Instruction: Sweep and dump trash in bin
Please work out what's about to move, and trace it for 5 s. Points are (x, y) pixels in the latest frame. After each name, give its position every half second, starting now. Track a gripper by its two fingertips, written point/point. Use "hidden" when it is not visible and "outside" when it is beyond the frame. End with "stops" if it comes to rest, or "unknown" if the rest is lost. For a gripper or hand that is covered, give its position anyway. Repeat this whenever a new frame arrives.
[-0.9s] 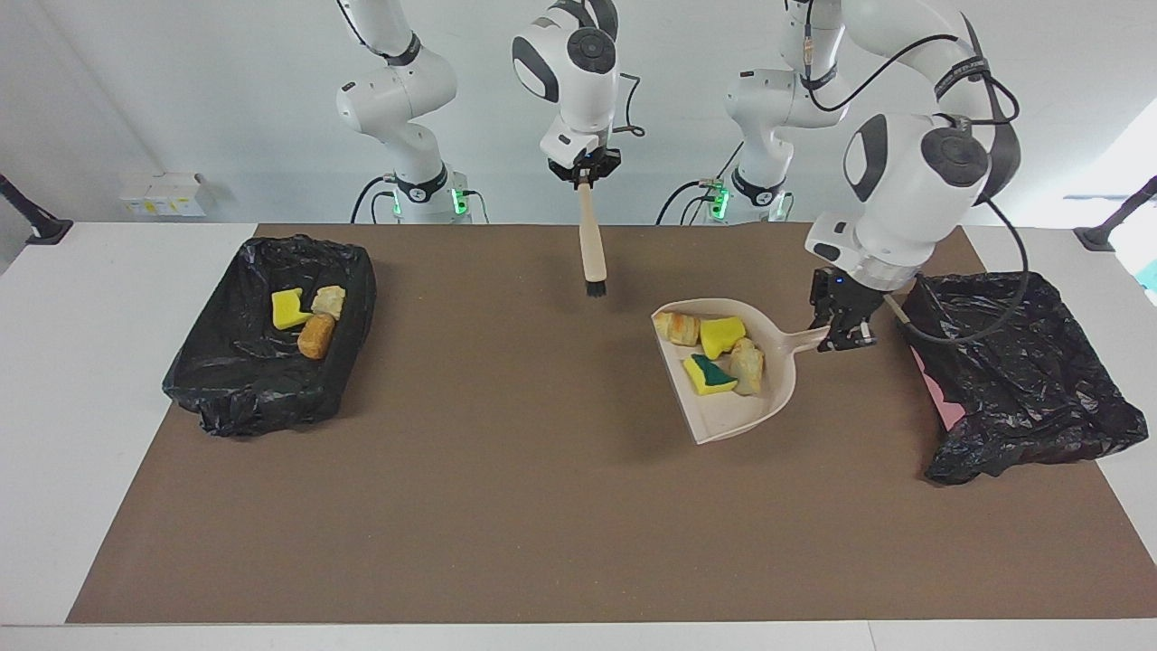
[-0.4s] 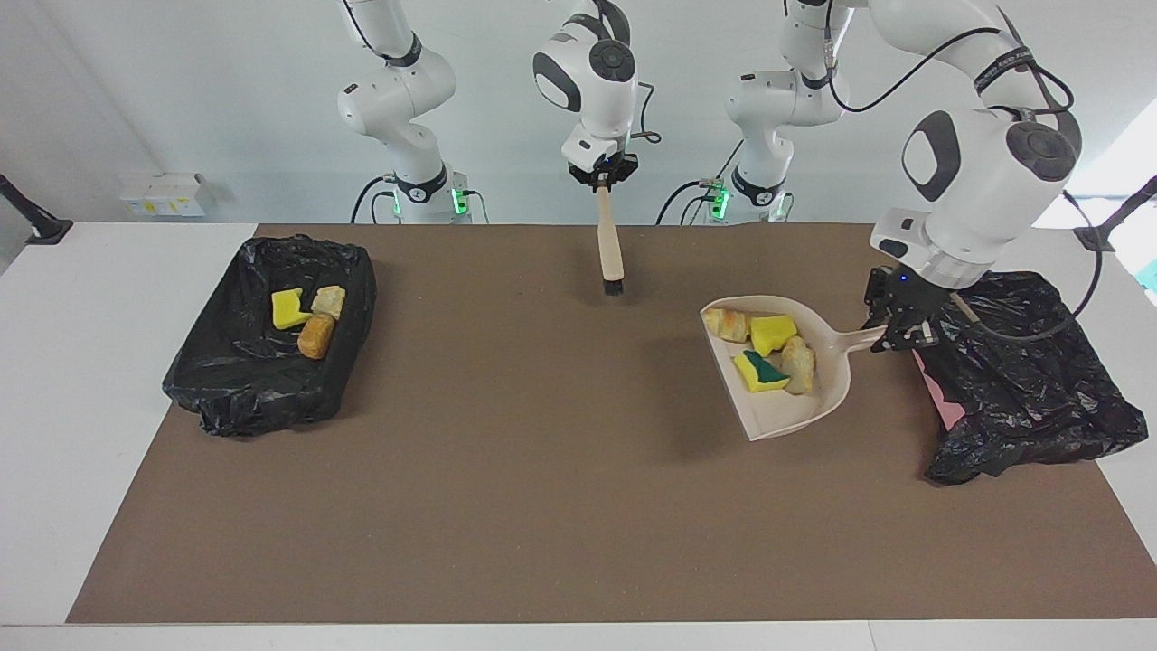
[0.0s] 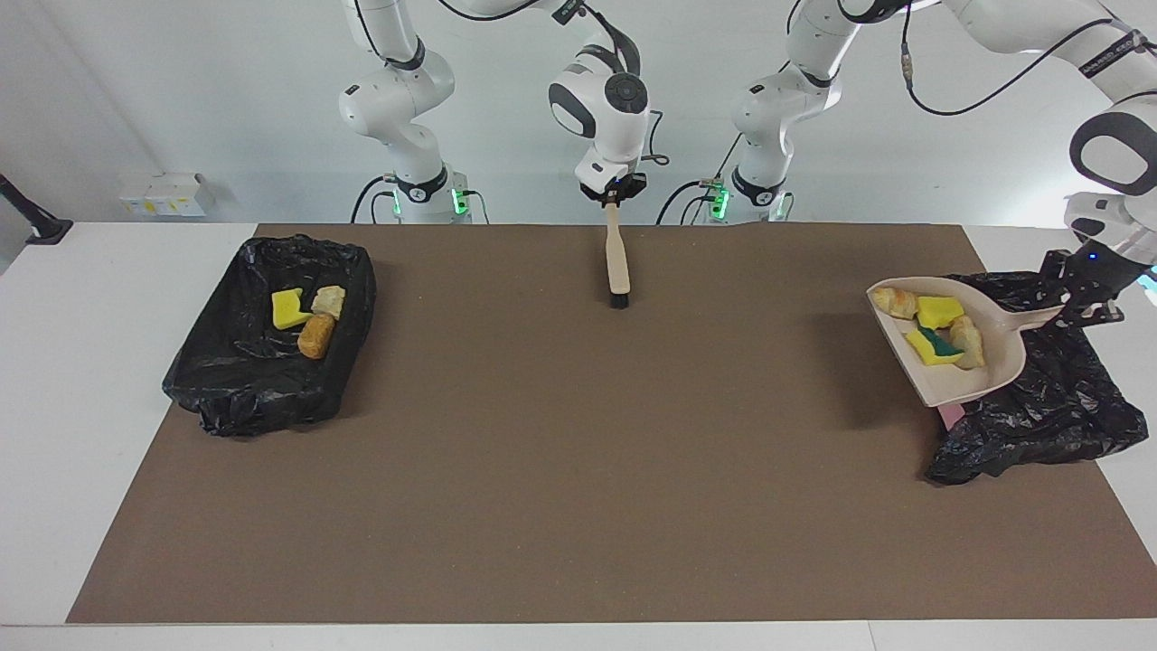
beige dustpan: (951, 336) (1035, 335) (1063, 329) (1102, 316) (1111, 309) (1080, 333) (1026, 358) (920, 384) (808, 379) (723, 389) (655, 405)
small bread piece: (895, 302) (968, 304) (974, 301) (966, 299) (956, 302) stops
yellow sponge piece: (938, 311) (1017, 309) stops
yellow and green sponge piece: (933, 345) (1011, 345) (1016, 348) (1008, 357) stops
long bread piece: (965, 342) (1049, 336) (1050, 339) (1035, 352) stops
robot's left gripper: (1052, 311)/(1064, 325) (1134, 296)/(1147, 311) outside outside outside (1133, 254)/(1155, 264) (982, 288)/(1005, 292) (859, 299)/(879, 299) (750, 289)/(769, 292) (650, 324)/(666, 325) (615, 343)/(634, 343)
robot's right gripper: (604, 205)/(617, 204) (583, 238)/(618, 239) (454, 310)/(504, 315) (351, 253)/(413, 259) (315, 217)/(378, 226) (287, 188)/(351, 200) (276, 185)/(339, 195) stops

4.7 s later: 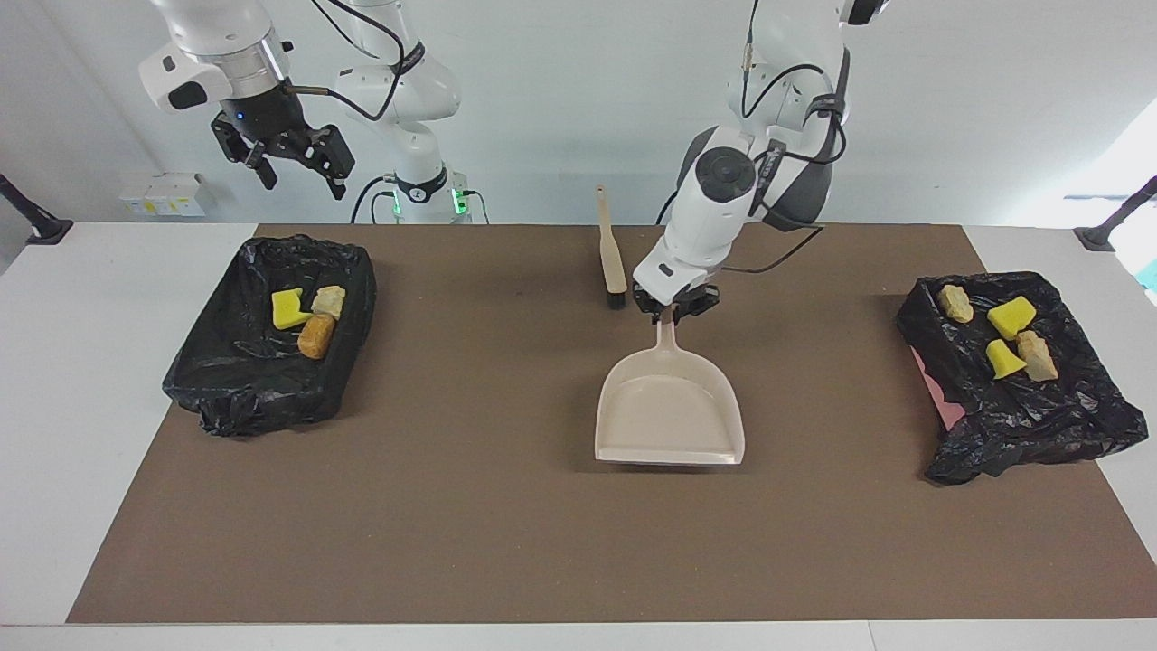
beige dustpan: (669, 400) (646, 409) (633, 414) stops
robot's left gripper: (628, 335)/(644, 336) (614, 348)/(647, 348) (674, 371)/(722, 364) (746, 365)/(798, 361) (822, 343)/(878, 342) (859, 315)/(920, 316) (871, 281)/(933, 282) (883, 263)/(945, 265) (877, 252)/(938, 254) (881, 240)/(943, 241) (881, 240)/(944, 241)

